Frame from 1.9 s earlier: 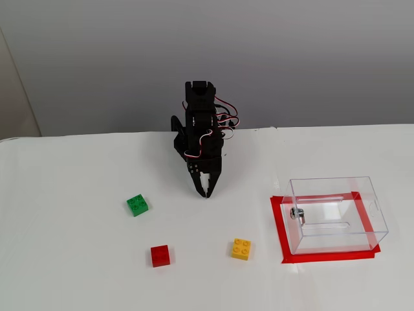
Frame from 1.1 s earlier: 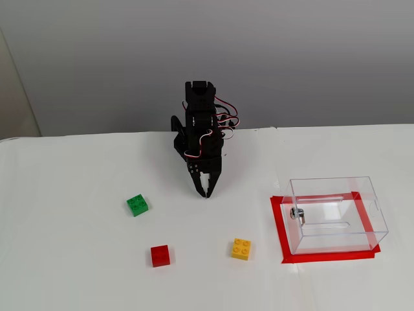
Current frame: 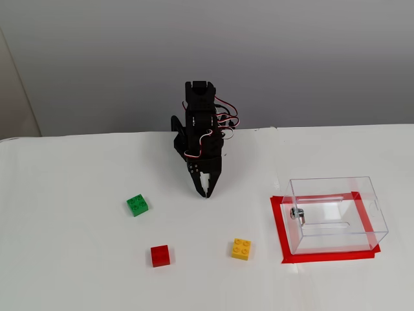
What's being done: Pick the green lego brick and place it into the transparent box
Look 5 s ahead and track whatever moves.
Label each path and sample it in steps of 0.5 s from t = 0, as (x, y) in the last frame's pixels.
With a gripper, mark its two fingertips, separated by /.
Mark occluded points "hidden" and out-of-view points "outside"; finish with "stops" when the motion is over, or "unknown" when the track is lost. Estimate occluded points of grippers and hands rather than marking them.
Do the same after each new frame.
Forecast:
black robot gripper: (204, 197)/(208, 197) (204, 198)/(208, 198) (202, 193)/(206, 194) (181, 190)/(184, 193) (157, 190)/(161, 194) (133, 183)/(146, 197) (120, 176)/(146, 202) (123, 185)/(147, 208) (127, 193)/(149, 214) (130, 199)/(146, 214) (125, 198)/(139, 212)

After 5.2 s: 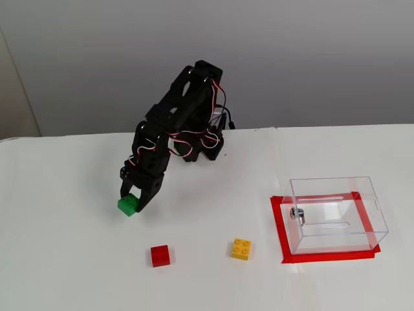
green lego brick: (128, 205) (155, 197) (221, 197) (286, 190) (323, 192) (330, 206) (332, 218) (345, 216) stops
black robot gripper: (123, 198)/(137, 212) (145, 194)/(165, 204) (210, 201)/(231, 198) (275, 198)/(293, 184) (313, 202)/(327, 186) (324, 208)/(340, 191) (322, 213)/(342, 194) (324, 211)/(342, 193) (333, 190)/(336, 189) (288, 173)/(292, 172) (224, 168)/(228, 169)

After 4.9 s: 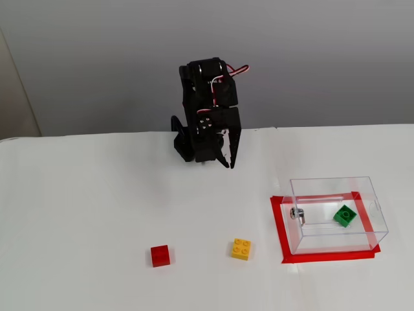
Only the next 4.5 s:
black robot gripper: (228, 168)/(232, 168) (208, 171)/(212, 172) (206, 196)/(210, 196) (207, 204)/(211, 206) (207, 206)/(211, 207) (206, 202)/(210, 203) (205, 198)/(209, 200) stops

